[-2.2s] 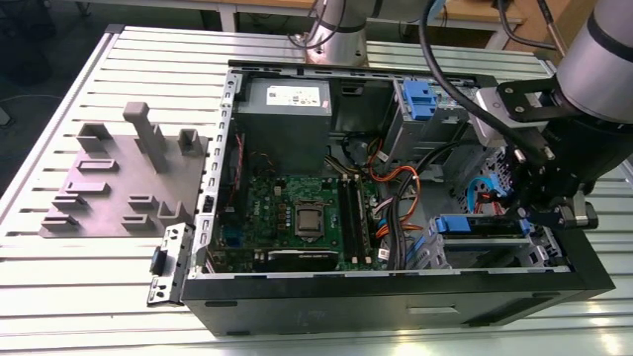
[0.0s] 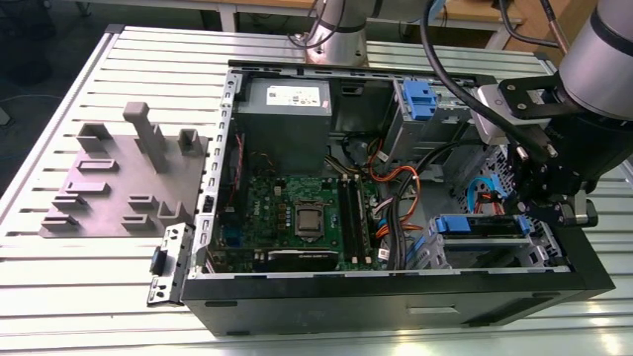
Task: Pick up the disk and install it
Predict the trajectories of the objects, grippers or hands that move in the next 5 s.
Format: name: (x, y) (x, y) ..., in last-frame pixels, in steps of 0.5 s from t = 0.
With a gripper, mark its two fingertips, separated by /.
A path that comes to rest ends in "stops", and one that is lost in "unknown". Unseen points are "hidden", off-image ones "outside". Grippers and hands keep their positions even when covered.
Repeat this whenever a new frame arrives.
gripper: (514, 210)/(514, 211) (514, 210)/(514, 211) (517, 207)/(517, 208) (518, 205)/(519, 206) (515, 204)/(515, 204) (519, 198)/(519, 199) (517, 198)/(517, 198) (511, 197)/(511, 197) (507, 193)/(507, 193) stops

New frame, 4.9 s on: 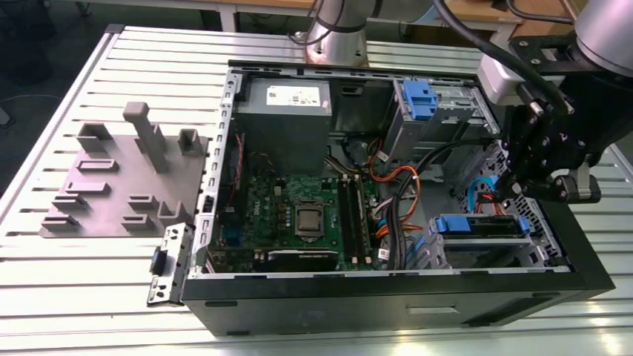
gripper: (505, 192)/(506, 193) (503, 190)/(506, 196) (500, 188)/(505, 199) (499, 189)/(503, 201) (497, 192)/(501, 203) (495, 194)/(500, 205) (496, 197)/(498, 202) (496, 198)/(498, 202) (495, 198)/(497, 203) (492, 200)/(494, 205) (489, 205)/(491, 209)

